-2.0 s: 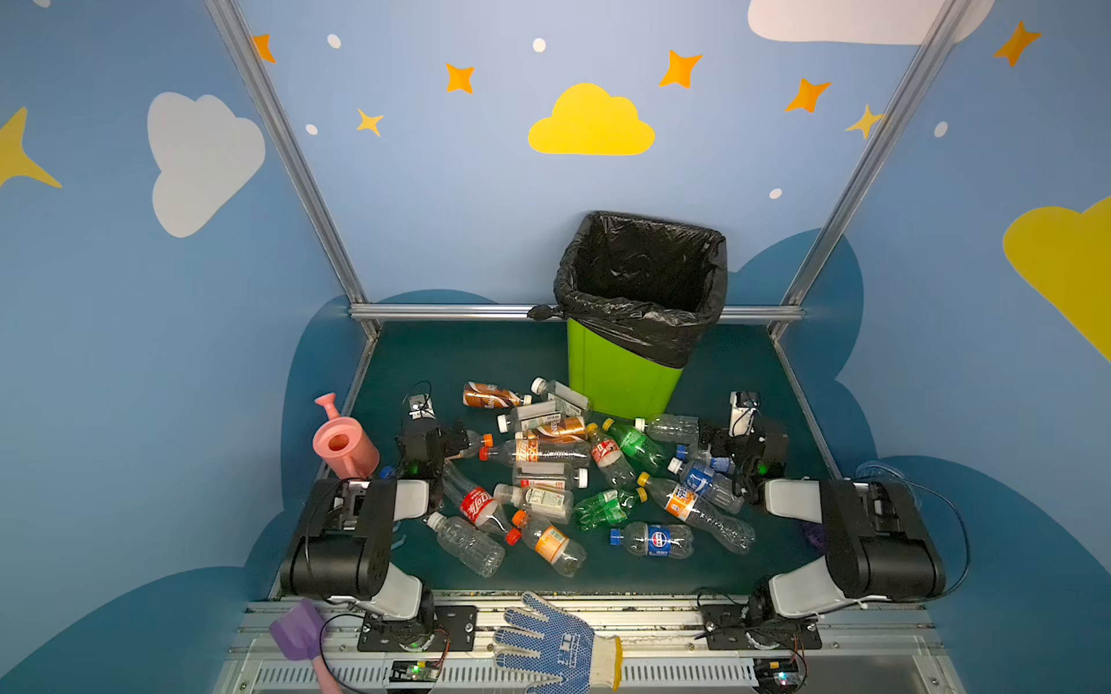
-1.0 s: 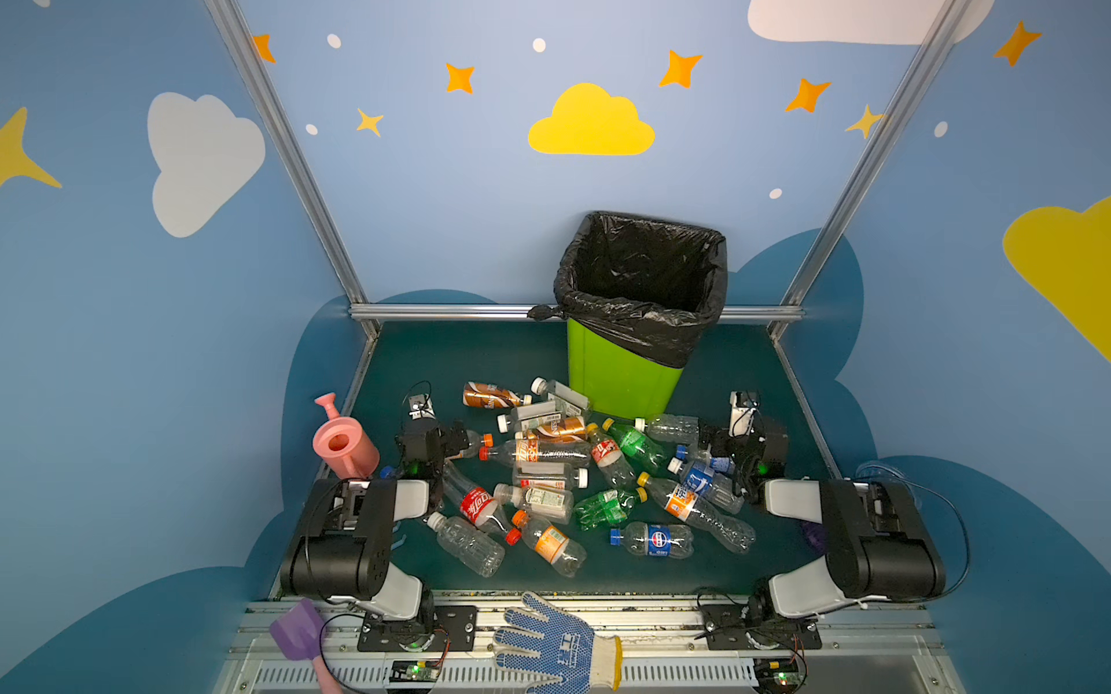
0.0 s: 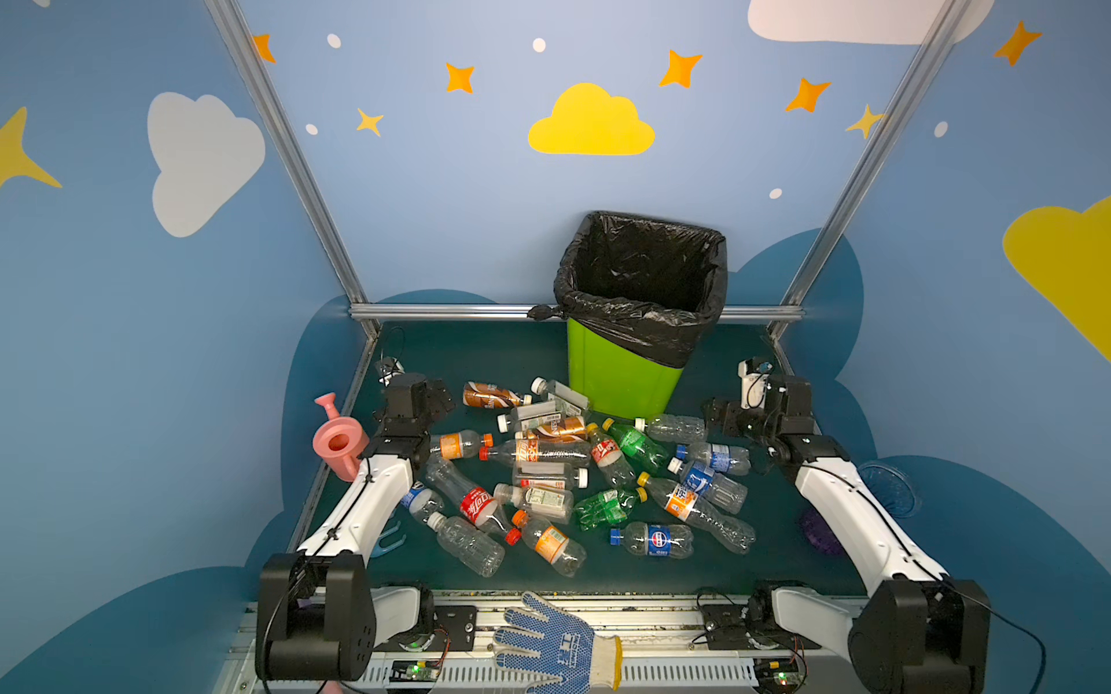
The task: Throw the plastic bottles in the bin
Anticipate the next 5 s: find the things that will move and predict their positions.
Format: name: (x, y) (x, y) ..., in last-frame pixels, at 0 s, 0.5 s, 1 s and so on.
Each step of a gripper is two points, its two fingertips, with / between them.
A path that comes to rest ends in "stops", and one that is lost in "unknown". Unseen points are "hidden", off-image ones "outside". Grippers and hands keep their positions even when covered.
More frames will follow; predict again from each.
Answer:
blue-label bottle with blue cap: (715, 458) (715, 458) (715, 458) (715, 458) (715, 458) (715, 458) (722, 450) (729, 443) (783, 382) (963, 224) (627, 260)
left gripper: (444, 385)/(457, 408) (438, 395)/(455, 419) (439, 398)/(456, 421) (443, 401)/(460, 423) (443, 401)/(460, 425) (443, 401)/(460, 425) (443, 401)/(459, 425) (443, 401)/(458, 425) (441, 403)/(457, 427) stops
right gripper: (705, 401)/(706, 425) (710, 416)/(705, 440) (726, 413)/(716, 445) (727, 427)/(731, 465) (724, 430)/(729, 470) (722, 435)/(729, 472) (730, 431)/(737, 463) (737, 426)/(744, 454) (792, 363)/(799, 389) (972, 200)/(972, 238) (656, 222)/(653, 253)

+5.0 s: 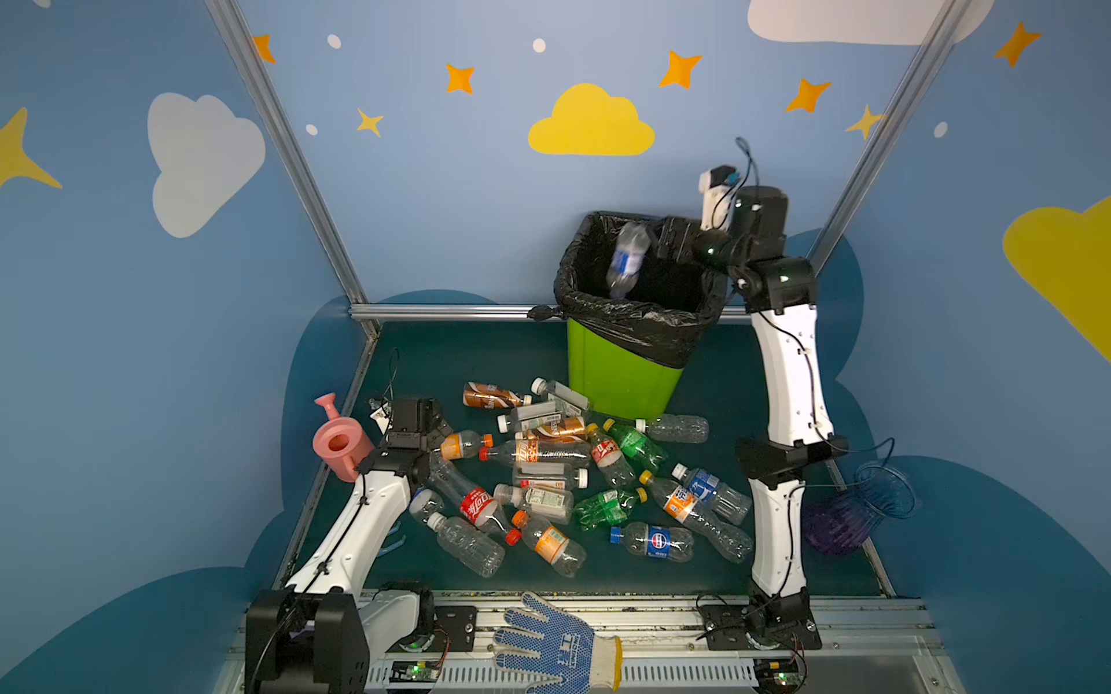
orange-label bottle with orange cap: (451, 446) (451, 446) (451, 446) (451, 445) (451, 443) (451, 438) (451, 433) (452, 428) (452, 425) (453, 422) (393, 359)
left gripper: (436, 408)/(451, 432) (432, 413)/(448, 436) (437, 413)/(450, 436) (452, 415)/(458, 439) (465, 419)/(457, 450) (466, 418)/(451, 453) (465, 415)/(445, 451) (464, 413)/(445, 445) (462, 411)/(447, 440) (460, 409)/(448, 435) (394, 341)/(392, 369)
right gripper: (656, 222)/(653, 253) (759, 264)/(754, 309) (748, 369)/(746, 395) (753, 393)/(755, 419) (760, 400)/(761, 423) (763, 404)/(765, 426) stops

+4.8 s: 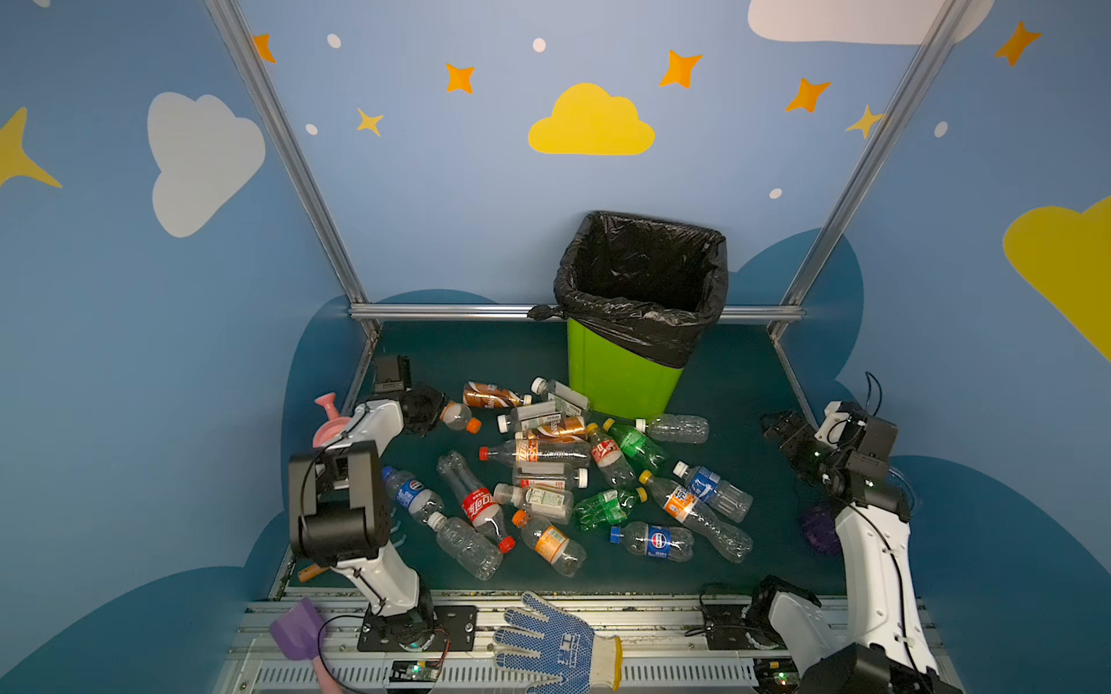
orange-label bottle with orange cap: (439, 409) (323, 283) (632, 259) hidden hidden hidden hidden hidden hidden hidden hidden
left gripper: (444, 397)/(434, 423) (318, 257)/(330, 288) (604, 215)/(620, 248) (540, 255)/(550, 295) (489, 318)/(495, 357) (461, 396)/(467, 429) (449, 407)/(458, 436) stops
right gripper: (762, 415)/(766, 435) (771, 397)/(772, 420) (771, 392)/(772, 416) (762, 403)/(766, 427) (744, 415)/(749, 439) (713, 427)/(719, 450) (693, 426)/(705, 453) (685, 417)/(702, 455) (686, 412)/(699, 455) stops

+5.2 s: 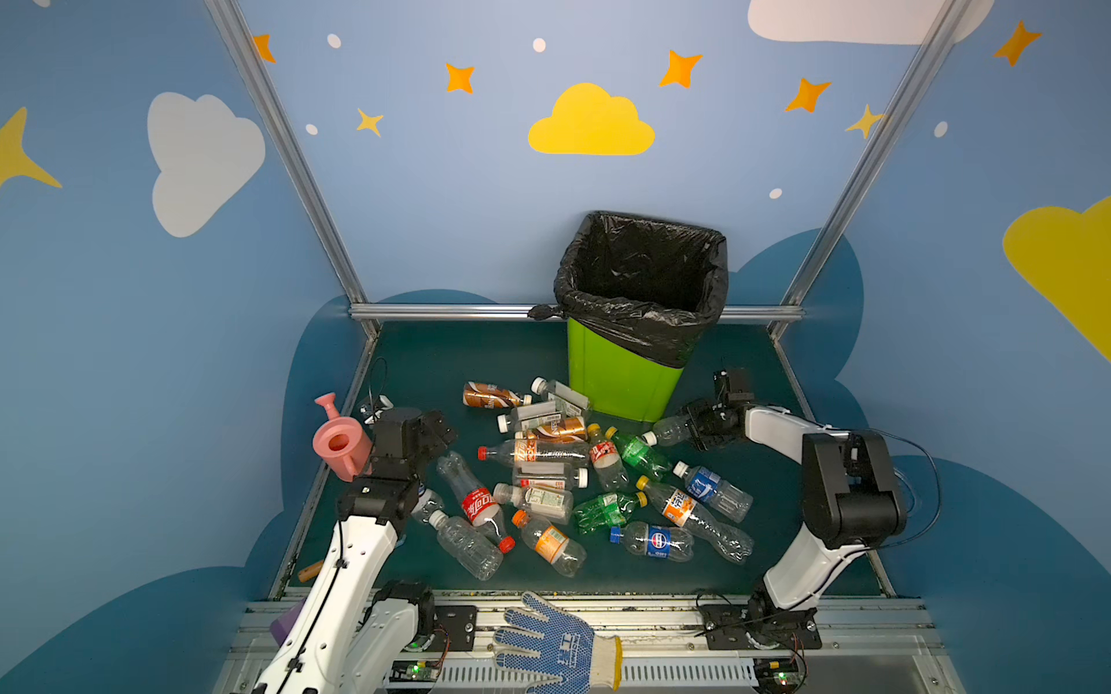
clear bottle with white cap: (680, 429) (682, 425) (700, 403) (805, 333) (885, 210) hidden hidden hidden hidden hidden hidden
left gripper: (441, 413)/(457, 439) (439, 413)/(455, 439) (437, 415)/(453, 441) (439, 413)/(458, 437) (439, 409)/(460, 435) (442, 404)/(461, 427) (470, 387)/(474, 410) (487, 378)/(485, 405) (493, 375)/(486, 411) stops
right gripper: (684, 408)/(696, 444) (687, 408)/(697, 434) (706, 387)/(715, 413) (805, 318)/(816, 344) (880, 196)/(891, 231) (834, 216)/(889, 229) (777, 340)/(789, 364) (757, 398)/(757, 424) (755, 404)/(757, 429) (760, 404)/(762, 429) (767, 406)/(767, 429)

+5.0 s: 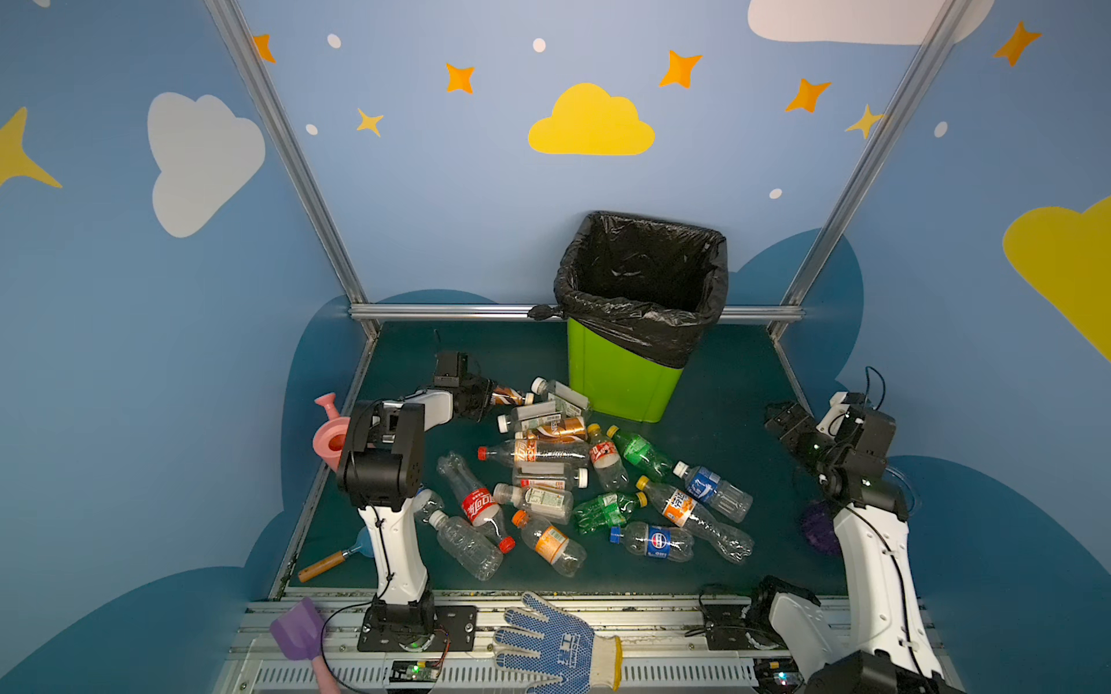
brown coffee bottle: (497, 396) (468, 361) (413, 294) (373, 232) hidden hidden hidden hidden hidden hidden hidden
left gripper: (495, 383)/(490, 408) (463, 348)/(459, 373) (408, 279)/(406, 307) (370, 212)/(372, 245) (442, 218)/(432, 250) (515, 224)/(493, 256) (514, 289)/(499, 318) (494, 369)/(491, 394) (474, 449)/(482, 471) (476, 468)/(474, 493) (486, 475)/(462, 503)

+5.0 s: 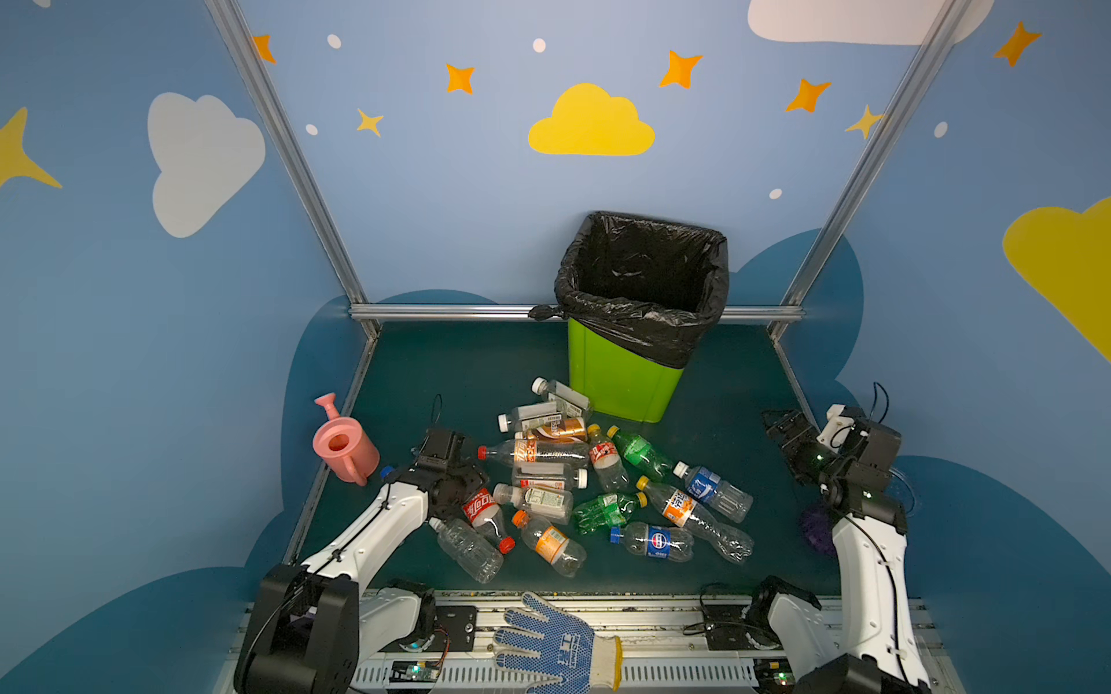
red-label cola bottle with red cap: (474, 500) (476, 499) (475, 489) (444, 430) (379, 315) (441, 175) hidden hidden hidden hidden hidden
left gripper: (486, 475)/(462, 503) (487, 479)/(462, 498) (483, 470)/(459, 485) (455, 410)/(434, 432) (394, 293)/(383, 329) (460, 149)/(448, 189) (611, 193)/(580, 212) (524, 190)/(494, 220) (444, 335)/(460, 370) (401, 429)/(425, 451) (405, 453)/(429, 465)

